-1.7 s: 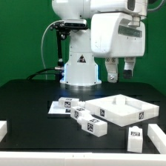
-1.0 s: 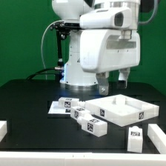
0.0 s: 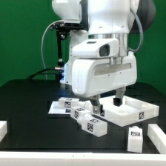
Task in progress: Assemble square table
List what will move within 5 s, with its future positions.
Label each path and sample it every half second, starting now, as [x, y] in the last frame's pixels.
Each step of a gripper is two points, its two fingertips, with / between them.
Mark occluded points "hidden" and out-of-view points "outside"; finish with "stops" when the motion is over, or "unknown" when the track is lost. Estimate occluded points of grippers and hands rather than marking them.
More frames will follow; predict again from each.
white table leg: [93, 126] [89, 124] [86, 121] [82, 119] [64, 110] [46, 106] [28, 107] [31, 112] [29, 113] [28, 114] [28, 114]
gripper: [100, 112]/[116, 106] [93, 128]/[109, 121] [90, 133]/[103, 126] [84, 128]/[91, 124] [51, 109]/[59, 106] [51, 110]/[59, 107] [23, 111]/[33, 109] [25, 114]/[34, 113] [22, 117]/[32, 116] [20, 112]/[42, 109] [48, 108]/[74, 105]

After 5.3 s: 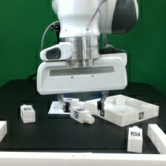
white table leg: [135, 140] [135, 140] [135, 140] [135, 140] [135, 140] [131, 139] [113, 129] [91, 117] [75, 117] [45, 125] [30, 130]
gripper: [69, 111]/[97, 109] [70, 111]/[98, 109] [96, 121]/[126, 119] [100, 122]/[130, 120] [117, 132]/[147, 131] [115, 142]/[145, 141] [116, 144]/[134, 143] [84, 123]/[96, 122] [77, 122]/[89, 121] [37, 132]/[49, 131] [22, 136]/[35, 135]

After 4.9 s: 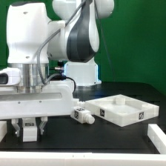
gripper: [23, 136]/[35, 135] [20, 131]/[45, 129] [48, 101]/[76, 100] [60, 101]/[85, 100] [71, 101]/[95, 99] [75, 104]/[94, 102] [80, 105]/[99, 101] [82, 106]/[102, 101] [101, 106]/[119, 102] [103, 108]/[120, 103] [102, 115]/[118, 110]

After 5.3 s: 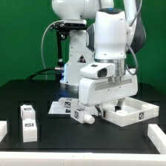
white square tabletop: [122, 110] [126, 109] [131, 100] [132, 103] [132, 105] [127, 109] [120, 121] [120, 131] [123, 138] [125, 142] [125, 143]
gripper: [103, 117]/[117, 112] [109, 115]/[111, 114] [112, 106]/[113, 105] [104, 98]/[105, 98] [97, 105]/[99, 105] [93, 110]/[95, 109] [81, 122]/[83, 122] [80, 128]/[82, 128] [83, 143]/[86, 143] [83, 145]/[86, 145] [84, 145]/[86, 145]

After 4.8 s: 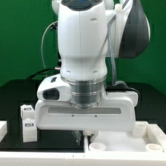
white table leg: hidden hidden [82, 115] [82, 115] [82, 115] [82, 115] [82, 115] [82, 115] [83, 115] [84, 113] [85, 109]
gripper: [84, 145]/[86, 145] [84, 145]/[86, 145] [75, 123]/[103, 123] [76, 120]/[106, 119] [77, 110]/[104, 107] [78, 107]/[103, 104] [77, 105]/[102, 103] [71, 113]/[92, 111] [73, 118]/[94, 115] [79, 118]/[88, 116] [85, 112]/[89, 110]

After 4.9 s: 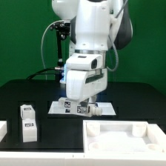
white table leg: [85, 109] [86, 109] [84, 109] [88, 109] [91, 110] [89, 113] [91, 114] [94, 115] stops
gripper: [87, 112]/[91, 110] [86, 112]/[87, 110] [86, 111]/[82, 108] [92, 110]/[85, 108] [100, 110]/[91, 109] [95, 114]/[86, 112] [100, 113]/[84, 110] [109, 71]/[87, 74] [102, 57]/[80, 60] [98, 59]/[79, 61] [94, 59]/[81, 63]

